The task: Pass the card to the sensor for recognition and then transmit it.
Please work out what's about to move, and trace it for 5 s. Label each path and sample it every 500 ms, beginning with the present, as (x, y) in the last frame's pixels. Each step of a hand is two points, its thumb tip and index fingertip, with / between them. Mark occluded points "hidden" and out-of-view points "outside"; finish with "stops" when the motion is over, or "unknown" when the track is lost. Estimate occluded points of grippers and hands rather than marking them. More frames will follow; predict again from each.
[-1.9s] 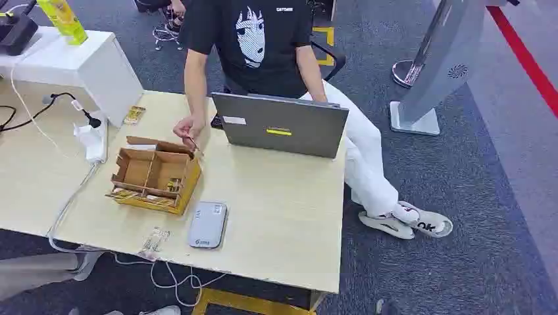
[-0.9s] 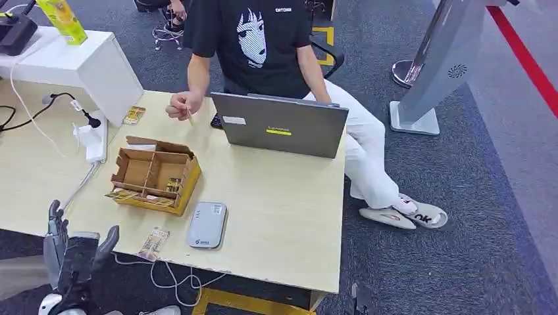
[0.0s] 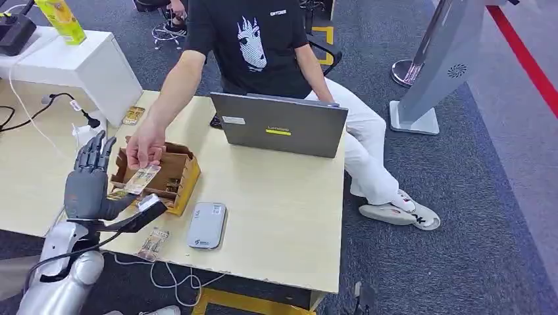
pale printed card: (142, 178) (145, 170) (147, 162) (191, 179) (211, 208) (213, 217) (207, 202) (185, 172) (177, 151) (195, 146) (207, 143)
left robot hand: (136, 195)/(114, 137) (143, 182)/(128, 145) (149, 168)/(141, 152) (195, 184)/(194, 175) (216, 210)/(218, 201) (219, 219)/(222, 210) (212, 207)/(215, 197) (192, 179)/(193, 169) (178, 159)/(177, 147) (184, 170)/(188, 136) (190, 206)/(199, 163)
right robot hand: (335, 313)/(357, 284) (336, 313)/(361, 285) (336, 313)/(364, 287) (335, 312)/(366, 287) stops
human hand on the left: (143, 166)/(153, 164) (139, 157)/(141, 158) (135, 147)/(129, 152) (171, 123)/(165, 130) (199, 125)/(194, 133) (205, 130)/(199, 139) (202, 131)/(196, 139) (187, 139)/(173, 147) (176, 144)/(180, 148) (198, 143)/(196, 151) (213, 143)/(208, 151)

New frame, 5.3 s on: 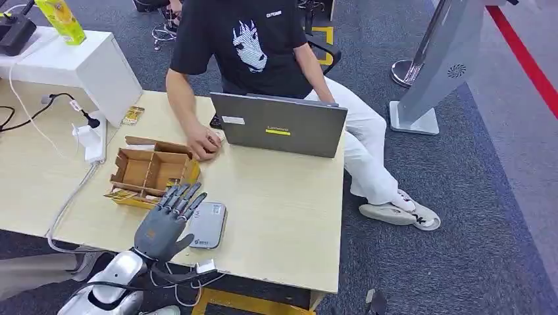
yellow printed card: (157, 201) (157, 201) (157, 201) (157, 201) (157, 201) (157, 201) (157, 201) (155, 196) (152, 178) (149, 159) (153, 159)
left robot hand: (192, 236)/(205, 194) (184, 242)/(197, 200) (161, 232)/(173, 192) (153, 224)/(164, 183) (152, 222)/(162, 182) (155, 212)/(166, 171) (157, 212)/(165, 178) (157, 201)/(156, 190) (152, 183)/(149, 173) (146, 165)/(142, 156) (148, 169)/(143, 151)
human hand on the left: (218, 143)/(214, 151) (219, 144)/(214, 151) (218, 144)/(214, 152) (183, 137)/(165, 140) (181, 143)/(165, 143) (180, 144)/(164, 143) (180, 144)/(164, 143) (178, 143)/(162, 144) (166, 143)/(152, 148) (153, 142)/(143, 152) (159, 152)/(172, 157)

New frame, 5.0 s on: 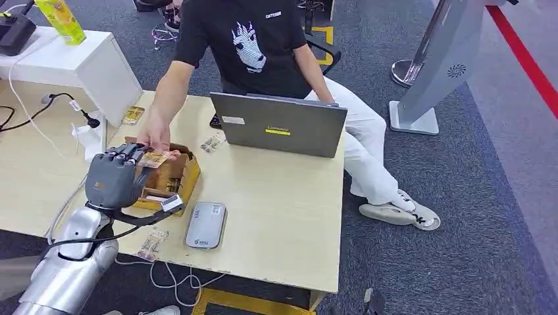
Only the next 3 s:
yellow printed card: (153, 159) (208, 117) (208, 124) (209, 132) (209, 139) stops
left robot hand: (148, 169)/(143, 151) (155, 178)/(146, 134) outside outside outside outside outside
human hand on the left: (159, 152)/(172, 157) (201, 114)/(197, 119) (207, 122)/(201, 129) (212, 129)/(205, 140) (217, 137)/(209, 150) (218, 135)/(209, 151) (217, 132)/(208, 148)

